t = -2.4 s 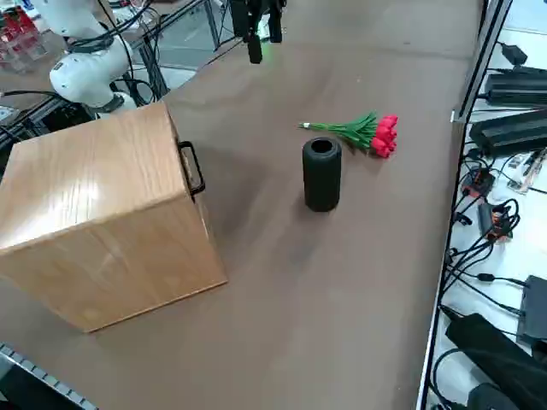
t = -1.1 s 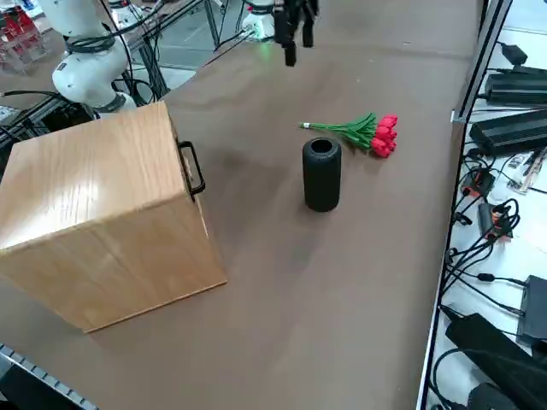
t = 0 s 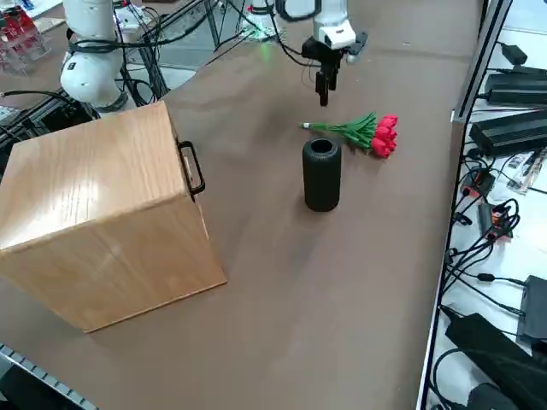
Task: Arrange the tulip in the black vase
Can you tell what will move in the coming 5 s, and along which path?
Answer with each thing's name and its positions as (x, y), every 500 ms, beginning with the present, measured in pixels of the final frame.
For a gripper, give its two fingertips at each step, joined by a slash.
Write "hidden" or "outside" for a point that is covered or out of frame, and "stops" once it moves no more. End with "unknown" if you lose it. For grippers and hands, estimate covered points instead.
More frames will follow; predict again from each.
red tulip bouquet: (362, 133) (362, 133) (362, 133) (362, 133) (362, 133) (363, 134) (364, 135) (368, 121) (377, 93) (379, 59) (369, 33)
gripper: (324, 105)/(333, 90) (322, 123)/(331, 107) (325, 130)/(335, 115) (328, 137)/(339, 122) (333, 142)/(343, 128) (338, 141)/(342, 134) (340, 139)/(341, 136) (339, 128)/(342, 126) (349, 101)/(353, 100) (346, 79)/(351, 79) (339, 71)/(345, 73)

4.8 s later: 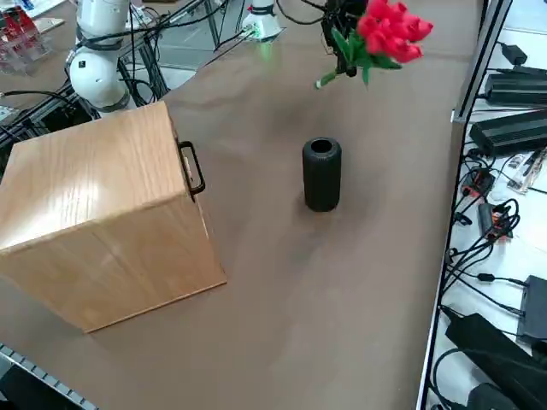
red tulip bouquet: (377, 39) (362, 27) (347, 15) (339, 26) (336, 33) (335, 39) (334, 45) (332, 53) (330, 61) (328, 70) (329, 88)
gripper: (344, 74)/(349, 75) (336, 67)/(342, 69) (333, 59)/(340, 61) (324, 73)/(331, 74) (323, 82)/(330, 83) (322, 90)/(328, 91) (320, 92)/(325, 94) (318, 101)/(324, 102) (316, 111)/(322, 113) (310, 112)/(325, 116) (306, 111)/(329, 117)

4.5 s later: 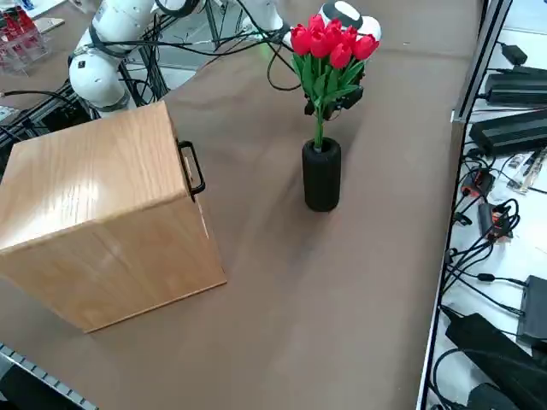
red tulip bouquet: (328, 70) (329, 88) (330, 106) (327, 120) (322, 130) stops
gripper: (310, 112)/(325, 116) (306, 111)/(329, 117) (305, 105)/(341, 113) (313, 96)/(349, 102) (315, 87)/(352, 94) (323, 73)/(358, 83) (333, 65)/(361, 73) (336, 64)/(358, 65) (332, 65)/(350, 62) (320, 70)/(335, 61) (299, 65)/(314, 54)

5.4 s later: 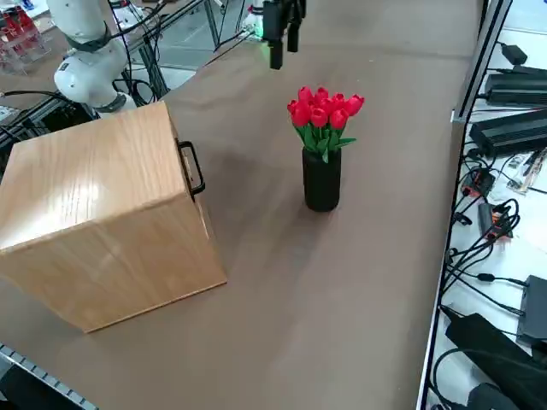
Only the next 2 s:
gripper: (277, 68)/(294, 52) (262, 69)/(279, 50) (254, 65)/(272, 46) (245, 63)/(263, 44) (241, 63)/(259, 44)

